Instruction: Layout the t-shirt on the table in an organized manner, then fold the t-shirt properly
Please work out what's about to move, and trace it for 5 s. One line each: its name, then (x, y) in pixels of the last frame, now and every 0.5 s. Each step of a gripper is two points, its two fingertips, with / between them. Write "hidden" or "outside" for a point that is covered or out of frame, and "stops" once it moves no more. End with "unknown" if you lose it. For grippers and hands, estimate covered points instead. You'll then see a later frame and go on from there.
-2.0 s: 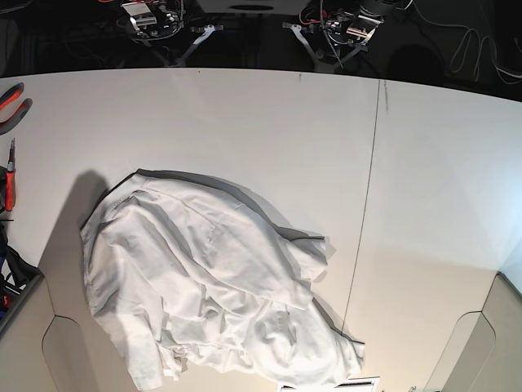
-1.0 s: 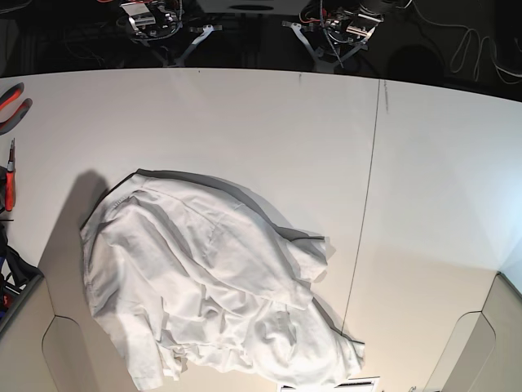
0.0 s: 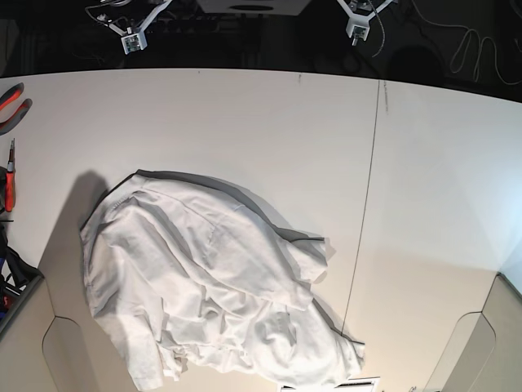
white t-shirt: (209, 281) (209, 281) (209, 281) (209, 281) (209, 281) (215, 289) (216, 290) (216, 287) (215, 285) stops
robot's left gripper: (343, 10)/(342, 9) outside (463, 31)/(462, 30) (473, 109)/(472, 109) (417, 137)/(416, 136) (406, 143)/(405, 142) (406, 142)/(405, 141) (407, 146)/(406, 145) (407, 146)/(406, 146) stops
robot's right gripper: (149, 32)/(148, 32) (143, 23)/(143, 23) (135, 71)/(134, 71) (136, 148)/(136, 148) (171, 206)/(154, 214) (229, 238)/(206, 255) (238, 244)/(214, 259) (264, 220)/(239, 236) (247, 235)/(222, 248) (230, 234)/(229, 234) (242, 238)/(215, 252)

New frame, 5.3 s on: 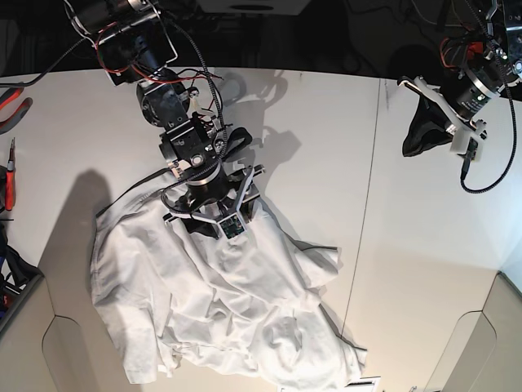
white t-shirt: (214, 283) (212, 282) (206, 271) (203, 261) (203, 255) (203, 252) (206, 243) (211, 226) (210, 223) (209, 219) (207, 217)
robot's left gripper: (407, 150)/(406, 150) (407, 156)/(407, 155) (407, 156)/(406, 155) (408, 161)/(407, 160) (408, 161)/(407, 160) (408, 167)/(407, 166) (408, 166)/(407, 166) (408, 166)/(407, 166) (408, 169)/(408, 169) (411, 172)/(405, 168) (413, 185)/(406, 181)
robot's right gripper: (239, 221)/(213, 235) (222, 227)/(220, 228) (209, 227)/(207, 228) (205, 210)/(202, 211) (222, 200)/(200, 212) (209, 187)/(202, 191) (203, 208)/(202, 208) (217, 101)/(216, 102) (221, 83)/(201, 102) (218, 158)/(205, 165) (171, 130)/(170, 130)

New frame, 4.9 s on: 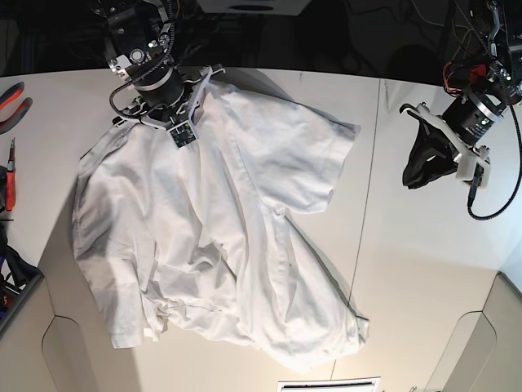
white t-shirt: (209, 218) (195, 217) (186, 216) (186, 215) (190, 211) (198, 205) (202, 201) (202, 201) (207, 203) (218, 206) (238, 205)
robot's left gripper: (412, 182)/(405, 179) (414, 198)/(407, 194) (425, 279)/(418, 277) (355, 330)/(341, 327) (332, 285)/(318, 280) (363, 251)/(351, 248) (371, 308)/(349, 307) (361, 285)/(340, 286) (354, 292)/(352, 292) (390, 292)/(388, 292) (453, 256)/(451, 256)
robot's right gripper: (183, 131)/(183, 132) (94, 141)/(94, 141) (114, 219)/(98, 221) (233, 199)/(224, 202) (255, 162)/(249, 165) (254, 162)/(249, 166) (230, 159)/(224, 162) (230, 159)/(224, 162) (230, 159)/(224, 162) (216, 169)/(210, 172) (203, 176)/(197, 178)

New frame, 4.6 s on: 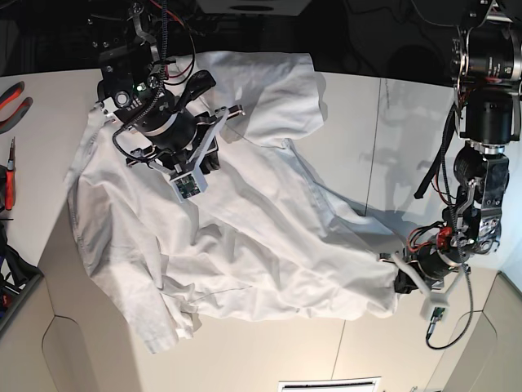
white t-shirt: (220, 207) (242, 204) (242, 203) (242, 201) (242, 199) (248, 199) (251, 199) (256, 203) (262, 206) (269, 210) (284, 214)
robot's left gripper: (398, 286)/(397, 286) (460, 240)/(458, 240) (484, 182)/(464, 180) (436, 243)/(435, 243) (405, 231)/(404, 231) (435, 215)/(435, 215) (442, 215)/(441, 215) (400, 277)/(400, 277) (331, 255)/(330, 255) (356, 262)/(356, 262) (376, 285)/(375, 285)
robot's right gripper: (215, 170)/(208, 172) (203, 176)/(197, 178) (200, 175)/(194, 178) (178, 170)/(178, 171) (167, 99)/(167, 99) (109, 127)/(109, 127) (97, 154)/(97, 154) (113, 231)/(113, 231) (133, 219)/(133, 219) (116, 263)/(116, 263) (104, 261)/(104, 261)

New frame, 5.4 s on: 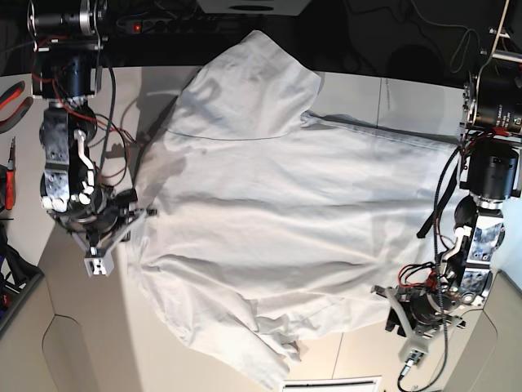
white t-shirt: (286, 214) (286, 214) (286, 214) (286, 214) (286, 214) (286, 214) (286, 214) (286, 213) (280, 207) (266, 195) (263, 176)
robot's left gripper: (401, 328)/(388, 322) (429, 292)/(416, 287) (428, 288)/(415, 282) (429, 290)/(416, 285) (479, 284)/(467, 282) (517, 195)/(504, 202) (494, 166)/(484, 177) (489, 168)/(480, 179) (478, 173)/(477, 173) (471, 163)/(470, 164) (477, 143)/(476, 144)
robot's right gripper: (121, 238)/(121, 238) (117, 154)/(104, 151) (168, 119)/(156, 115) (204, 109)/(191, 107) (202, 99)/(202, 99) (202, 99)/(202, 99) (202, 100)/(201, 100) (196, 101)/(195, 101) (177, 105)/(176, 105) (164, 78)/(164, 78) (163, 66)/(163, 66)

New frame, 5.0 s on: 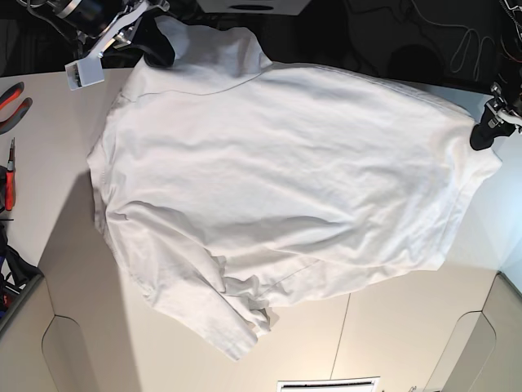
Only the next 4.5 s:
white t-shirt: (263, 176) (261, 198) (257, 223) (256, 227) stops
robot's left gripper: (477, 143)/(476, 144) (481, 181)/(481, 182) (461, 208)/(460, 208) (472, 206)/(470, 207) (472, 203)/(460, 208) (473, 211)/(461, 215) (483, 236)/(471, 240) (488, 241)/(476, 244) (438, 226)/(437, 226) (428, 203)/(428, 203)
robot's right gripper: (163, 66)/(163, 66) (143, 150)/(143, 150) (146, 203)/(146, 203) (156, 224)/(156, 224) (151, 224)/(139, 223) (153, 257)/(135, 257) (166, 215)/(148, 217) (167, 222)/(148, 224) (147, 216)/(147, 216) (137, 183)/(137, 183)

